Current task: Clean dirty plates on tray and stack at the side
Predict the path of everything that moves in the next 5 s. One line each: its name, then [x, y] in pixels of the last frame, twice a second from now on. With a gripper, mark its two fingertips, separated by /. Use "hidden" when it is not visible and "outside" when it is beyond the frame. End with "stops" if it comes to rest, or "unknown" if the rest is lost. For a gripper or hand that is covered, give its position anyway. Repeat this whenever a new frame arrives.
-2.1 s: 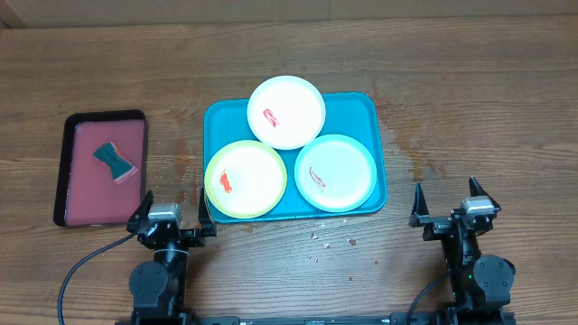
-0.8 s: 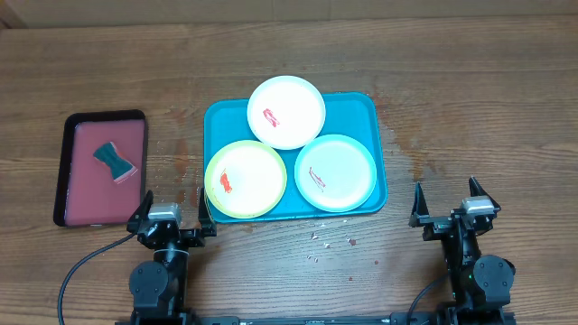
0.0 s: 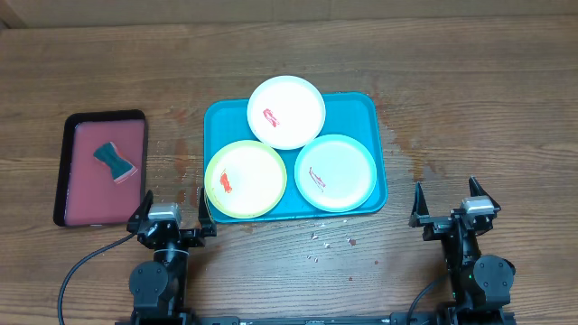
robot's left gripper: [153, 192]/[202, 189] [153, 192]/[202, 189] [169, 186]/[215, 188] [191, 176]/[235, 205] [147, 134]/[207, 147] [79, 121]/[135, 98] [66, 152]/[98, 118] [101, 169]/[128, 148] [112, 178]/[136, 162] [112, 176]/[133, 163] [106, 163]/[127, 149]

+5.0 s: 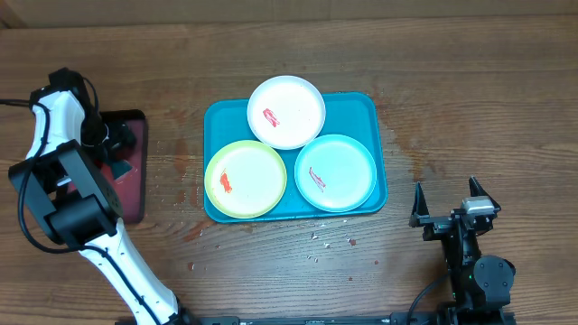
robot's left gripper: [104, 166]/[130, 149] [99, 170]/[130, 151] [123, 173]/[126, 171] [101, 176]/[136, 153] [111, 164]/[120, 158] [119, 178]/[127, 172] [102, 178]/[137, 156] [114, 157]/[115, 157] [103, 185]/[137, 164] [101, 180]/[132, 161] [114, 168]/[115, 168]

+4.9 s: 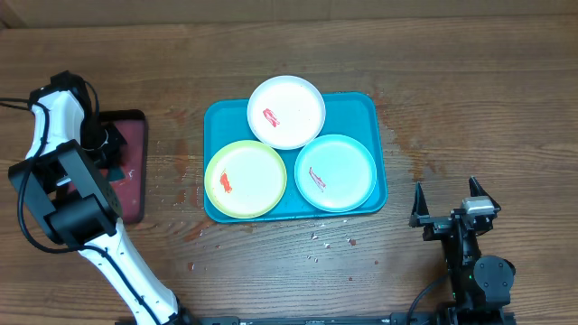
green and pink sponge: [111, 164] [98, 152] [97, 152] [95, 153] [93, 153] [91, 152] [128, 147] [215, 143] [252, 171] [255, 177] [255, 177]
robot's left gripper: [112, 168]/[117, 165] [100, 153]/[100, 153] [85, 125]/[86, 125] [82, 131]/[82, 130] [98, 164]/[99, 164] [96, 165]/[96, 165] [100, 121]/[101, 121] [231, 147]/[231, 147] [255, 170]/[256, 169] [232, 159]/[255, 151] [154, 159]/[201, 135]

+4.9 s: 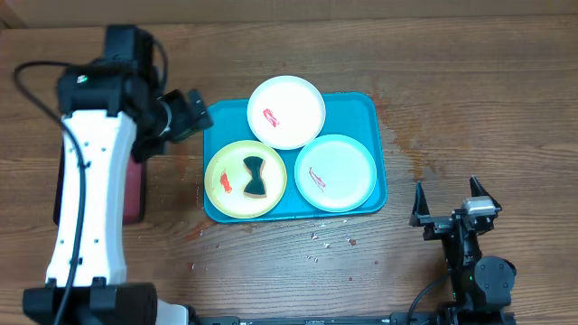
robot's left gripper: [162, 149]/[207, 125] [151, 168]/[198, 146] [152, 170]/[199, 147] [163, 168]/[209, 145] [166, 164]/[211, 143] [165, 163]/[211, 143] [173, 168]/[217, 150] [187, 163]/[220, 150] [208, 175]/[230, 166] [235, 164]/[255, 157] [241, 172]/[259, 165]
robot's right gripper: [419, 182]/[470, 177] [394, 255]/[440, 204] [445, 185]/[512, 154] [366, 125]/[379, 121] [277, 149]/[308, 145] [271, 158]/[289, 155] [272, 161]/[288, 158] [278, 166]/[289, 164] [285, 172]/[290, 171] stops

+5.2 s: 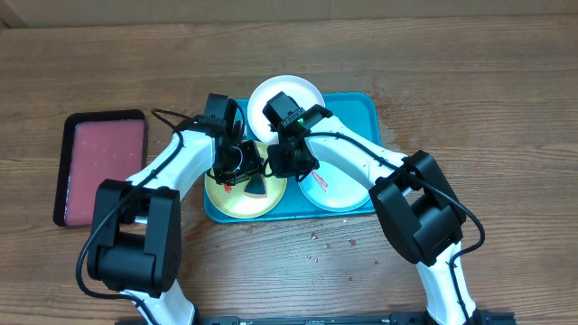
green and pink sponge: [255, 177] [241, 180] [220, 173] [227, 172] [230, 174] [184, 167] [140, 161] [113, 175] stops
yellow plate: [246, 179] [246, 179] [243, 178] [241, 177] [241, 178] [241, 177] [245, 169] [254, 153] [257, 134] [284, 123] [334, 112]
robot's left gripper: [250, 176]/[263, 171] [239, 178]/[239, 178] [203, 178]/[203, 178] [242, 161]/[243, 161] [220, 180]/[220, 180] [190, 149]/[190, 149] [116, 160]/[117, 159] [104, 166]/[105, 166] stops
robot's right gripper: [283, 173]/[287, 172] [283, 173]/[287, 172] [281, 173]/[286, 173] [281, 174]/[286, 173] [282, 174]/[285, 174] [283, 174]/[283, 174] [281, 151]/[281, 151] [280, 129]/[280, 129] [274, 119]/[274, 119] [276, 135]/[276, 135] [383, 105]/[383, 105]

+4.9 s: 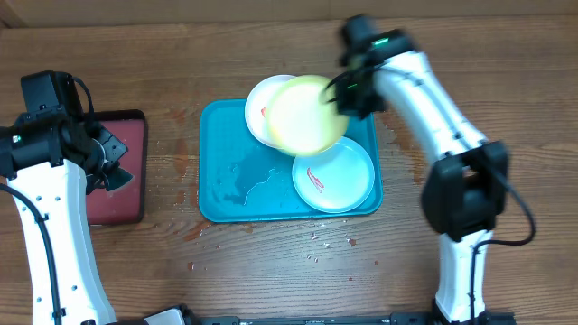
green and pink sponge: [113, 175] [113, 175] [114, 174] [115, 172] [115, 172] [115, 172] [115, 172] [115, 172] [116, 170] [172, 145] [205, 148]
yellow plate: [306, 116] [409, 102] [412, 118] [407, 88] stops
white plate: [284, 111] [284, 111] [284, 111] [284, 111] [284, 111] [284, 111] [262, 121] [256, 124] [256, 135] [249, 156] [246, 156]
robot's left gripper: [105, 166]/[105, 166] [105, 165]/[105, 165] [104, 164]/[105, 164] [106, 163]/[106, 162] [106, 162]/[106, 162] [106, 162]/[107, 162] [107, 162]/[107, 161] [107, 162]/[107, 161] [109, 159]/[109, 159] [170, 138]/[170, 138] [212, 145]/[213, 144]
robot's right gripper: [351, 113]/[351, 113] [446, 119]/[446, 119] [432, 134]/[441, 140] [389, 83]/[409, 91] [330, 75]/[355, 76] [311, 102]/[328, 101] [290, 116]/[301, 113] [283, 108]/[297, 105] [288, 122]/[293, 121] [284, 156]/[290, 155] [273, 143]/[285, 140]

